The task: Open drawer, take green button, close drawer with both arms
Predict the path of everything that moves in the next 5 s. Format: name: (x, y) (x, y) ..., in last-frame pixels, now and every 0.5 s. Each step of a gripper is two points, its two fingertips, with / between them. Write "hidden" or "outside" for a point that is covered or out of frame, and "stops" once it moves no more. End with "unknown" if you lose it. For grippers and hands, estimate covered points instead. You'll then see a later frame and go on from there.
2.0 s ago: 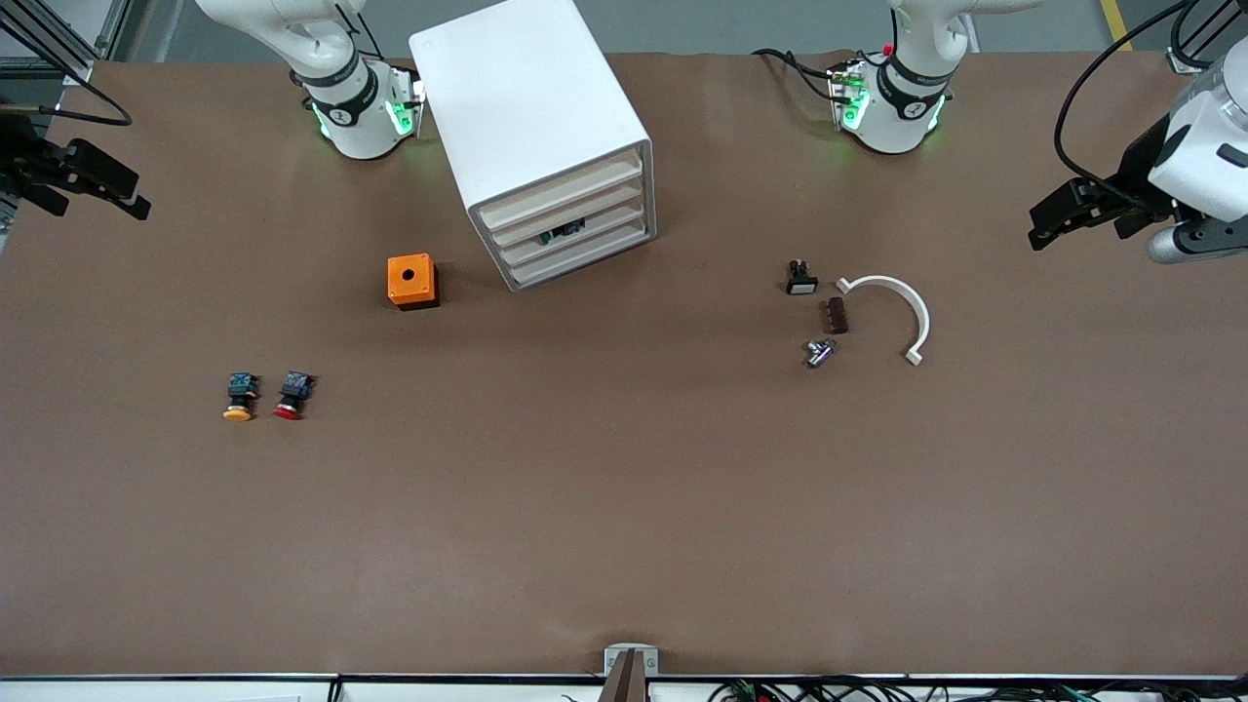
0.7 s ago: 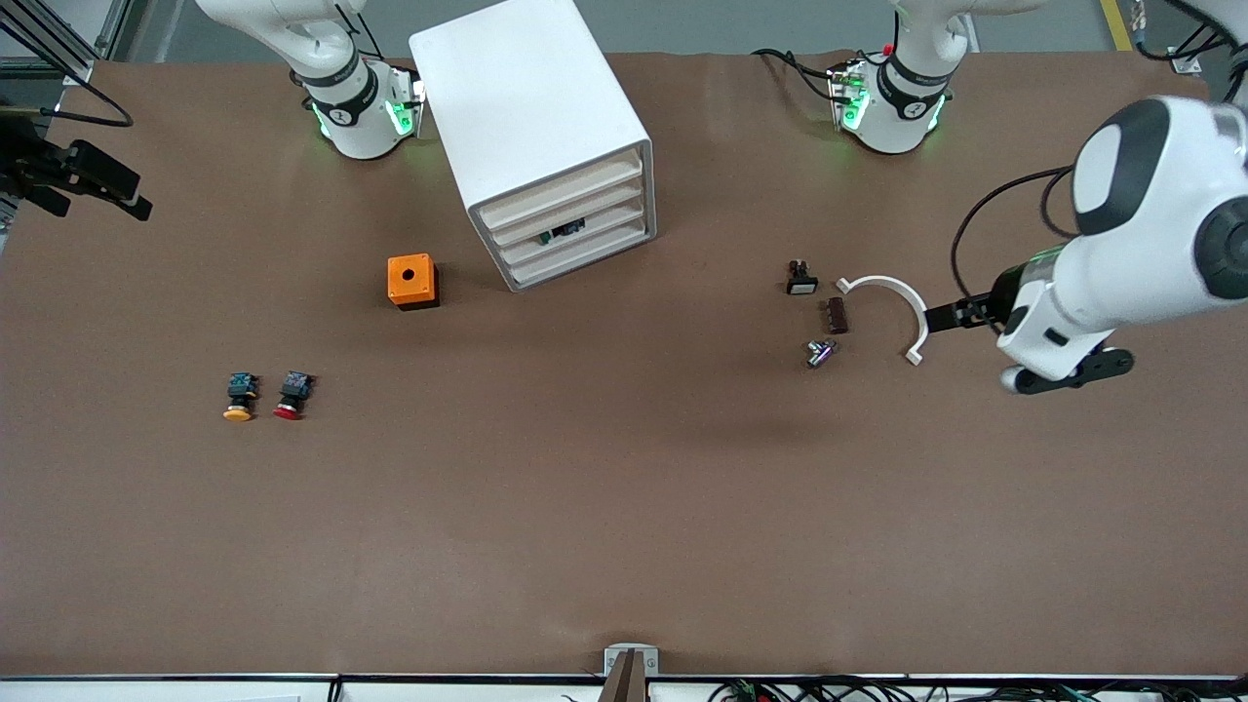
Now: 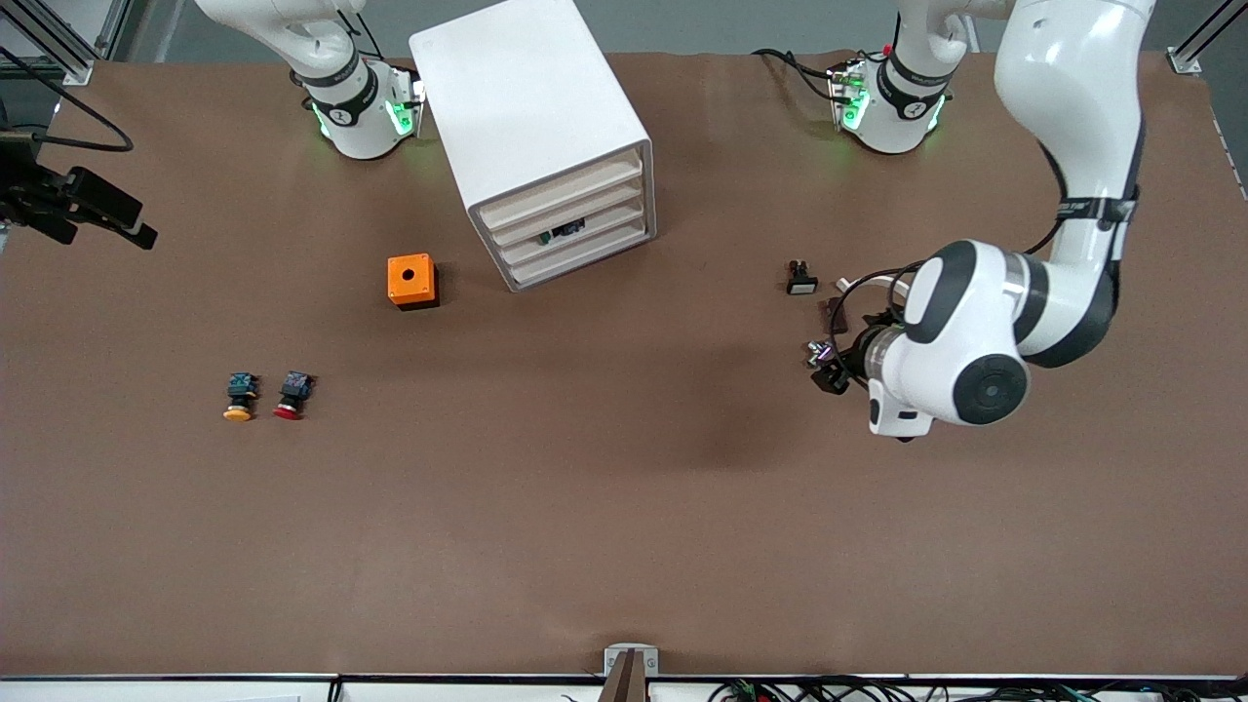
robot's left gripper: (820, 362)/(863, 322) (784, 376)/(800, 323) (772, 363)/(788, 311) (749, 351)/(760, 300) (715, 334)/(715, 286) (694, 327)/(688, 282) (657, 303)/(646, 262) (641, 290)/(626, 252) (616, 270)/(602, 231) (594, 250)/(584, 221) (589, 239)/(582, 219)
robot's right gripper: (78, 238)/(152, 242) (135, 258)/(206, 269) (232, 269)/(299, 289) (385, 221)/(442, 259) (464, 213)/(501, 266) (528, 229)/(549, 288) (537, 243)/(555, 301) (537, 246)/(555, 305) (531, 251)/(549, 310) stops

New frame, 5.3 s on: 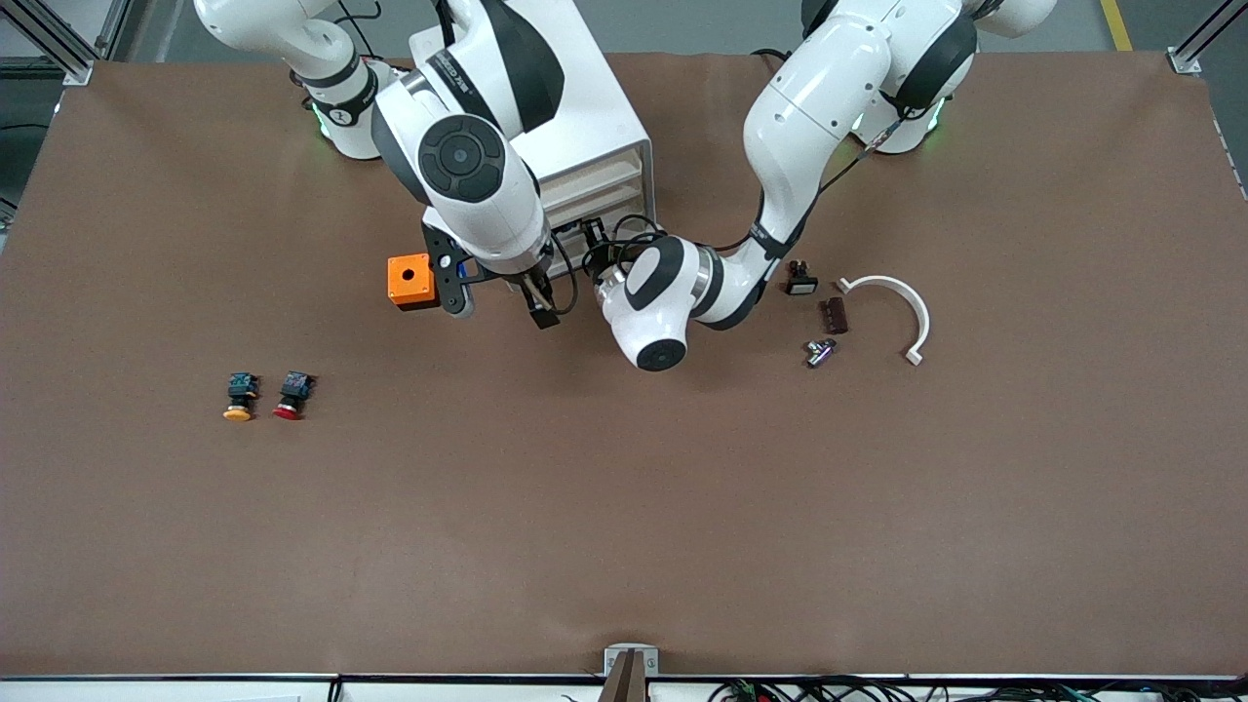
white drawer: (544, 179) (551, 194) (569, 228) (577, 246) (577, 246) (577, 246) (577, 246) (577, 246) (577, 246) (576, 243) (571, 233)
green push button: (562, 232) (569, 243) (587, 279) (595, 298) (595, 298) (595, 298) (595, 298) (595, 298) hidden (322, 370) (329, 381)
robot's left gripper: (586, 229)/(584, 222) (593, 241)/(591, 235) (619, 289)/(617, 284) (631, 318)/(623, 296) (683, 371)/(673, 325) (764, 389)/(771, 330) (825, 395)/(842, 334) (849, 393)/(883, 339) (841, 390)/(894, 355) (736, 376)/(792, 357) (649, 356)/(702, 346)
robot's right gripper: (531, 253)/(549, 311) (541, 258)/(560, 315) (537, 264)/(566, 315) (546, 285)/(574, 333) (563, 279)/(592, 324) (576, 274)/(606, 316) (586, 282)/(603, 304) (578, 286)/(594, 304) (443, 302)/(467, 318) (281, 370)/(310, 375) (281, 401)/(307, 406)

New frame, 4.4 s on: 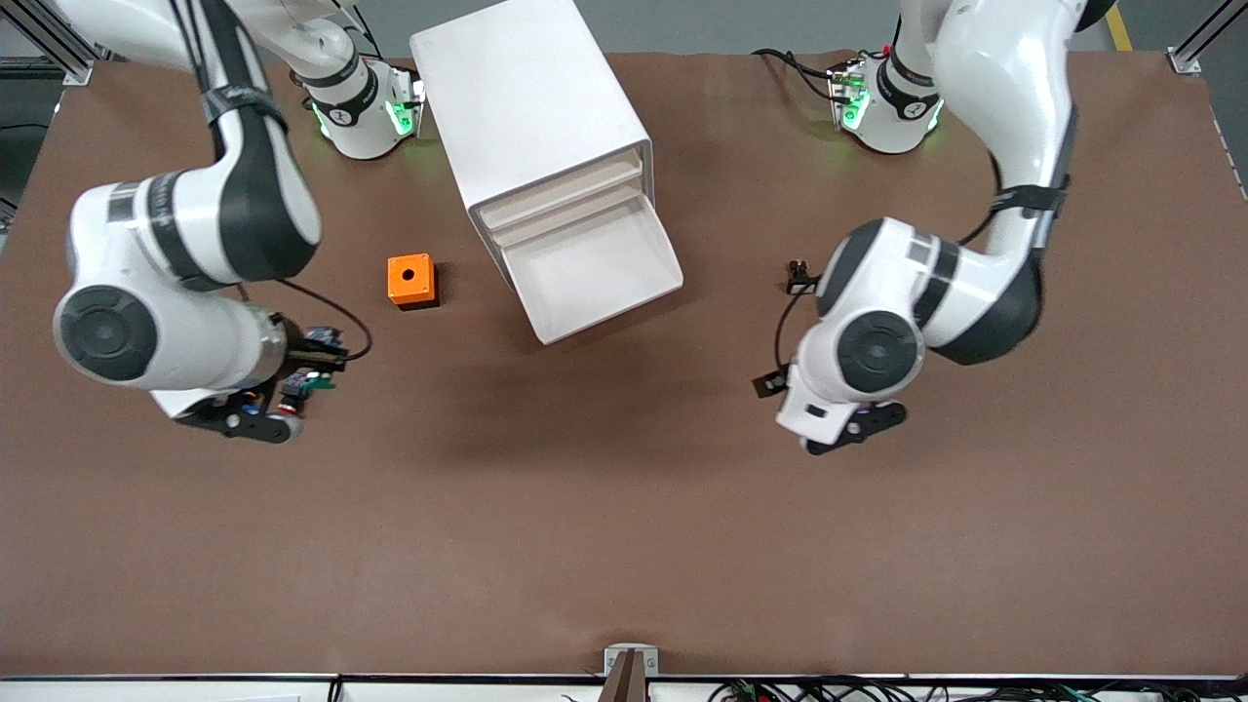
white drawer: (577, 246) (572, 236) (567, 225) (562, 215) (549, 189) (544, 179) stops
green push button: (320, 367) (327, 378) (335, 390) (343, 401) stops
robot's left gripper: (770, 381)/(827, 358) (666, 360)/(720, 350) (624, 334)/(675, 326) (593, 297)/(642, 286) (572, 260)/(619, 247) (566, 251)/(612, 235) (588, 298)/(635, 280) (750, 373)/(801, 338) (916, 354)/(972, 317) (1045, 288)/(1115, 262) (1066, 219)/(1144, 201)
robot's right gripper: (306, 351)/(336, 357) (278, 398)/(304, 402) (302, 402)/(325, 408) (329, 396)/(351, 404) (329, 394)/(351, 401) (324, 392)/(354, 404) (295, 352)/(347, 375) (244, 289)/(309, 302) (117, 259)/(193, 266) (47, 249)/(128, 255) (29, 237)/(113, 240)

